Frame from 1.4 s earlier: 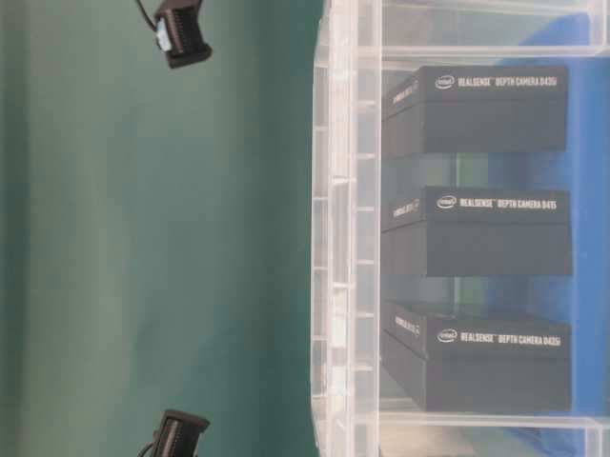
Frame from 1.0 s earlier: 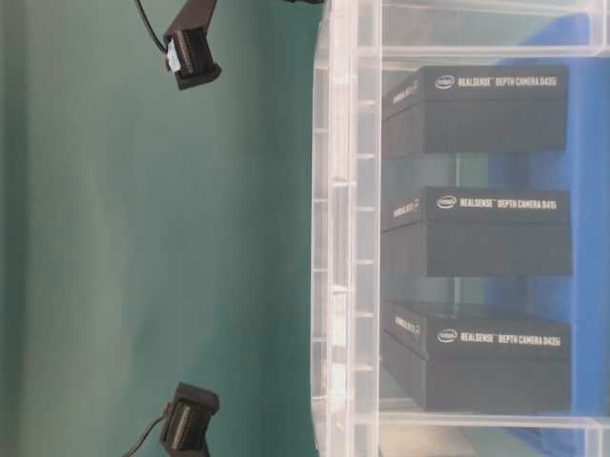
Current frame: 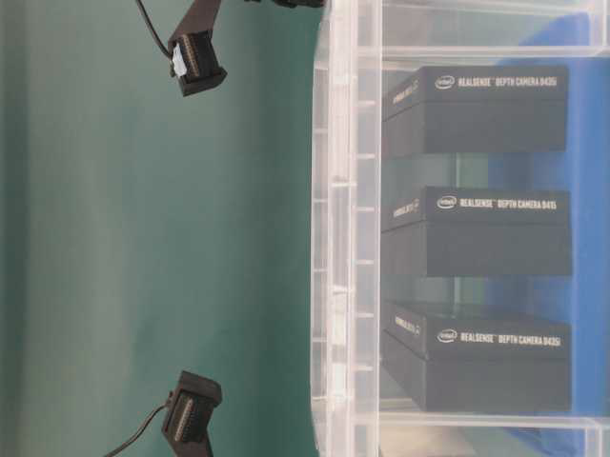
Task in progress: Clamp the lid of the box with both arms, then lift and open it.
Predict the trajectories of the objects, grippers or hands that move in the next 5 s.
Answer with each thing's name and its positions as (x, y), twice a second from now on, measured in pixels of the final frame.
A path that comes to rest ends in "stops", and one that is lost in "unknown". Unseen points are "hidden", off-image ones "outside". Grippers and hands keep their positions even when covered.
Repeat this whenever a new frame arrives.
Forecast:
clear plastic box lid: (334, 232) (334, 233) (334, 234) (332, 235) (326, 237) (312, 235) (299, 233) (278, 232) (264, 232) (252, 231) (239, 231)

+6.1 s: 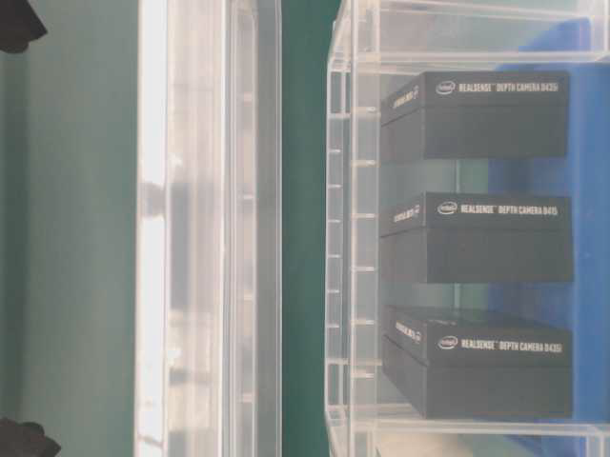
clear plastic box lid: (214, 234) (214, 236) (224, 237) (247, 242) (298, 247) (388, 249) (494, 249) (548, 249) (573, 249) (599, 249) hidden

